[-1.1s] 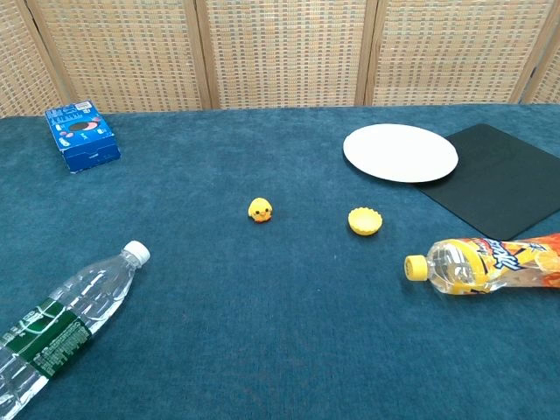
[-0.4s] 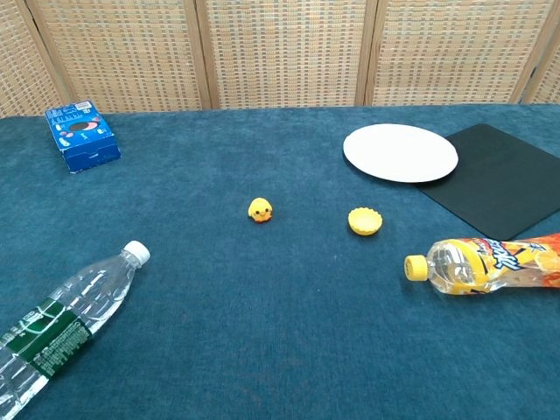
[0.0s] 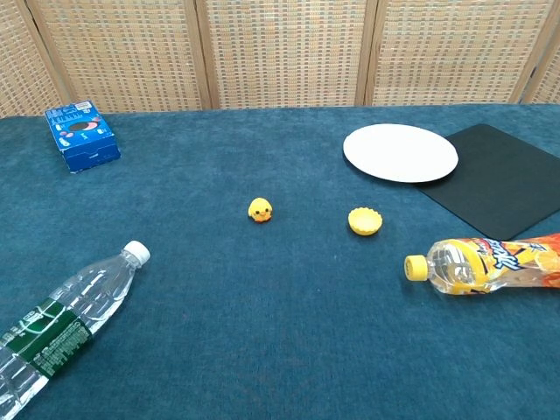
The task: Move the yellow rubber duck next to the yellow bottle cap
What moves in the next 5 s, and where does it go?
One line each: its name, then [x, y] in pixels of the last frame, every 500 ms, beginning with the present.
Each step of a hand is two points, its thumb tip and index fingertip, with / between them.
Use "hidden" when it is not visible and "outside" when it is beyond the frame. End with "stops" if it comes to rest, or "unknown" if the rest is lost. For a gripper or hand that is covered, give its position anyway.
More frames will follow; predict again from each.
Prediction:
robot hand: outside outside outside [365, 147]/[336, 78] [289, 189]/[269, 136] [274, 216]/[260, 172] [267, 210]/[258, 177] [265, 210]/[257, 179] [264, 221]/[257, 192] [267, 227]/[262, 200] [264, 228]/[261, 204]

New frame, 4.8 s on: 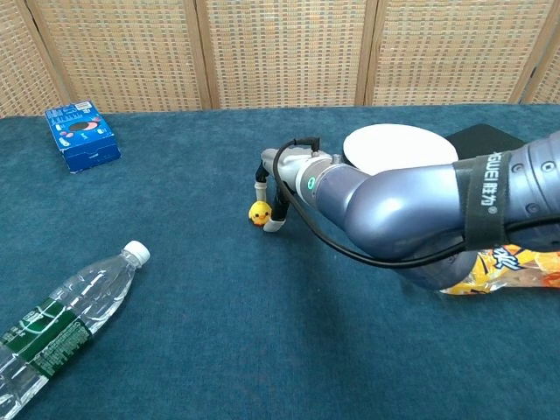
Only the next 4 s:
yellow rubber duck: [260, 213] [257, 215] [276, 190] [324, 188] [341, 198] [356, 213] [367, 213] stops
robot hand: [266, 228]/[262, 204] [262, 228]/[260, 205] [281, 203]/[278, 178] [330, 202]/[327, 175] [347, 213]/[343, 186] [363, 228]/[358, 202] [373, 227]/[367, 202] [375, 220]/[355, 165] [404, 182]/[378, 112]

